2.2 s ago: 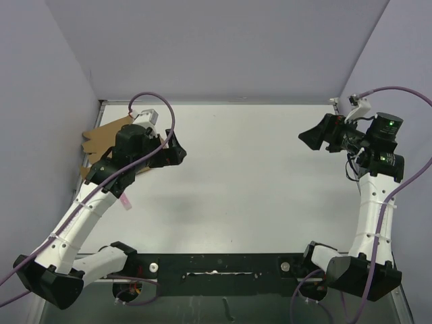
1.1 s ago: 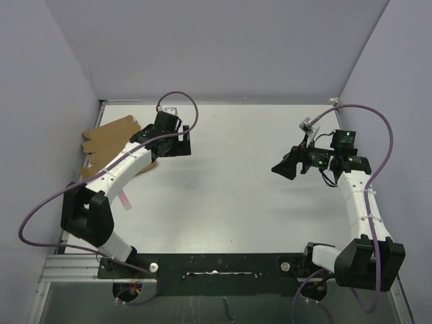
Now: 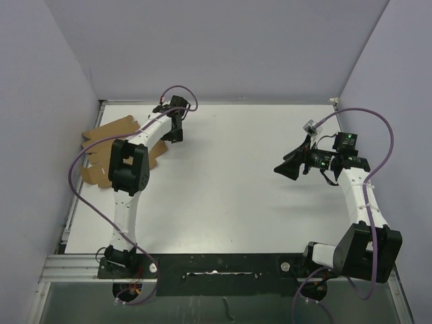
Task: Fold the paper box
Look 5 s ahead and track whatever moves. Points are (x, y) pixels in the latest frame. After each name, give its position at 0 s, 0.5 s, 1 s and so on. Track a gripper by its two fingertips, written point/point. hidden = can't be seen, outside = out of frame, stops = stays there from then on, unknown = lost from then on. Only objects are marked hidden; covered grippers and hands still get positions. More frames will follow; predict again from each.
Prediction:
brown cardboard box blank: (118, 151) (117, 150) (139, 145) (195, 148) (244, 167) (257, 173) (257, 173) (257, 173) (257, 173) (257, 173) (258, 170)
robot's left gripper: (153, 142)/(171, 143) (155, 146)/(163, 146) (161, 145)/(162, 145) (221, 161)/(222, 161) (258, 181)/(261, 185) (225, 176)/(238, 184) (169, 170)/(183, 168) (190, 184)/(202, 179) (205, 163)/(216, 162) (211, 159)/(220, 160) (219, 158)/(221, 159)
robot's right gripper: (275, 169)/(284, 157) (274, 169)/(283, 158) (274, 170)/(283, 159) (283, 167)/(294, 157) (292, 164)/(304, 157) (291, 164)/(304, 157) (278, 168)/(288, 158) (276, 170)/(286, 162) (279, 169)/(289, 162) stops

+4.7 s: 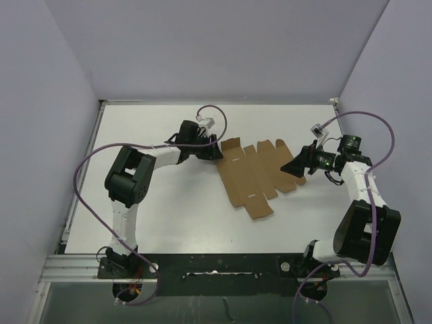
brown cardboard box blank: (257, 173) (258, 168) (251, 176) (243, 184) (245, 186) (248, 187) (252, 183) (254, 172) (257, 161) (252, 163) (249, 164)
robot's left gripper: (215, 156)/(222, 157) (220, 158)/(221, 159) (204, 181)/(204, 181) (203, 192)/(203, 191) (203, 192)/(204, 192) (207, 193)/(208, 193) (212, 193)/(215, 193) (192, 175)/(212, 176) (205, 157)/(224, 163) (206, 137)/(219, 142) (195, 143)/(206, 149)
robot's right gripper: (281, 168)/(291, 162) (282, 168)/(292, 162) (285, 168)/(293, 167) (280, 175)/(290, 180) (280, 179)/(286, 184) (278, 181)/(281, 185) (282, 180)/(282, 181) (286, 165)/(286, 165) (286, 156)/(287, 156) (277, 160)/(277, 159) (283, 161)/(284, 160)

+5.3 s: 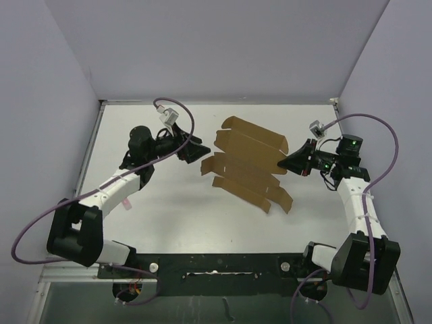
robot's left gripper: (202, 141)/(210, 149) (203, 125)/(210, 133) (205, 130)/(211, 140) (220, 142)/(222, 150) (224, 147)/(224, 147) (224, 149)/(225, 150) (225, 148)/(225, 149) (213, 149)/(216, 154) (202, 155)/(203, 155) (212, 159)/(213, 159) (220, 162)/(221, 162)
robot's right gripper: (278, 162)/(279, 161) (278, 160)/(279, 159) (277, 162)/(278, 161) (277, 166)/(278, 165) (278, 166)/(279, 164) (272, 166)/(275, 160) (269, 163)/(270, 161) stops

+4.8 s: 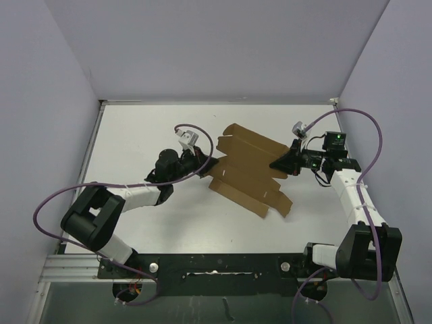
brown cardboard box blank: (250, 170) (250, 172) (250, 173) (247, 181) (248, 181) (249, 178) (252, 176) (258, 163) (264, 165) stops
robot's left gripper: (218, 160)/(218, 160) (223, 167)/(223, 167) (224, 166)/(225, 167) (215, 169)/(216, 169) (191, 167)/(200, 168) (196, 179)/(206, 178) (207, 178)/(207, 178) (217, 161)/(217, 161) (221, 166)/(222, 167) (223, 170)/(224, 170) (226, 170)/(226, 171)
robot's right gripper: (269, 165)/(270, 163) (267, 166)/(267, 165) (266, 168)/(267, 167) (267, 171)/(267, 170) (267, 170)/(268, 169) (267, 170)/(268, 169) (268, 169)/(269, 168) (272, 160)/(273, 159) (279, 167)/(279, 165) stops

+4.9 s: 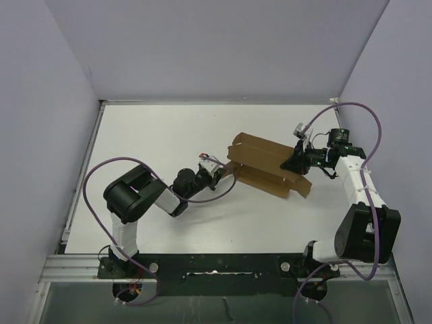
robot's left gripper: (225, 170)/(226, 170) (230, 172)/(231, 173) (229, 172)/(231, 174) (221, 172)/(228, 178) (202, 148)/(206, 150) (216, 154)/(219, 155) (228, 162)/(231, 165) (233, 165)/(237, 169) (236, 164)/(240, 169) stops

